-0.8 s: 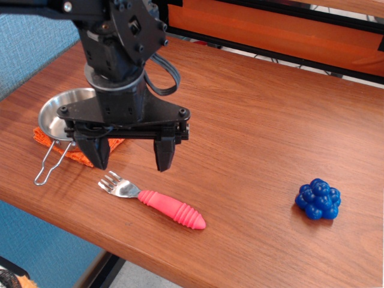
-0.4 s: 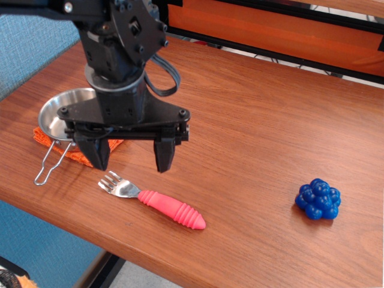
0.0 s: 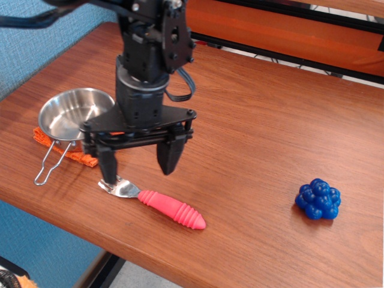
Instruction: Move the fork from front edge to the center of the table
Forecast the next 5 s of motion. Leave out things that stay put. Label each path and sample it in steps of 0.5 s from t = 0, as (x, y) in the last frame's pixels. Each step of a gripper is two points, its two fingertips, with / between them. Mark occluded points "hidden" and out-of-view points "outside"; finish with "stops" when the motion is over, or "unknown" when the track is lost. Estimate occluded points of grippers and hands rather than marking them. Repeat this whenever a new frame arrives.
fork with pink handle: (154, 200) (154, 200) (154, 200) (154, 200) (164, 193) (156, 203) (159, 180) (174, 161) (193, 140) (214, 120) (223, 115)
black robot gripper: (110, 183)/(167, 174) (147, 202)/(181, 171) (157, 213)/(184, 179) (158, 224)/(183, 192) (167, 216)/(182, 197) (160, 224)/(176, 206) (155, 201)/(179, 189) (159, 178)/(186, 180) (177, 155)/(201, 162) (198, 134)/(219, 141) (207, 128)/(227, 135)

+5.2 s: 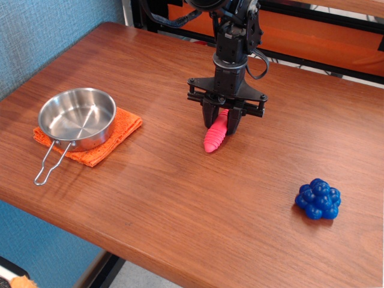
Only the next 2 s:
black robot gripper: (209, 128)/(230, 134) (204, 129)/(231, 135) (210, 136)/(244, 143) (215, 143)/(258, 151) (221, 150)/(271, 160)

